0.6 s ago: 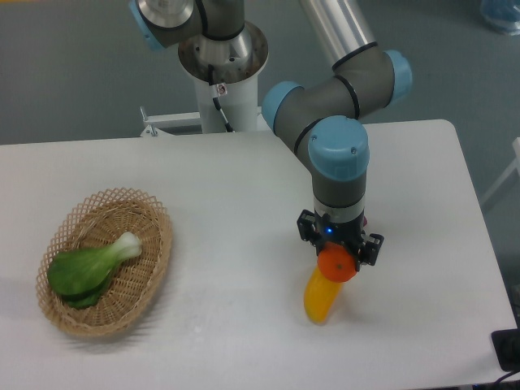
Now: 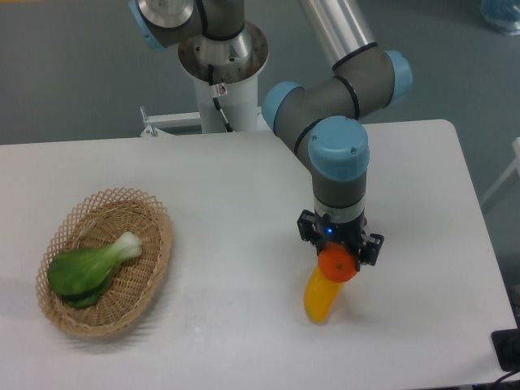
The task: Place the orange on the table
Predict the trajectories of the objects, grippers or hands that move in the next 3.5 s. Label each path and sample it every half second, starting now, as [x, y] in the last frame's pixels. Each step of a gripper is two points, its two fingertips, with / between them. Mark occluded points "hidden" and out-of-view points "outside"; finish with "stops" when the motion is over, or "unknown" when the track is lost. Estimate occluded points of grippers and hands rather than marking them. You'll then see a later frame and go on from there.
orange: [337, 262] [322, 258] [306, 253] [266, 253] [266, 249] [271, 243] stops
gripper: [354, 265]/[325, 254] [353, 265]/[324, 254] [322, 256]/[294, 244] [284, 258]/[257, 243] [281, 259]/[249, 241] [288, 262]/[248, 243] [340, 263]/[295, 248] [376, 251]/[331, 232]

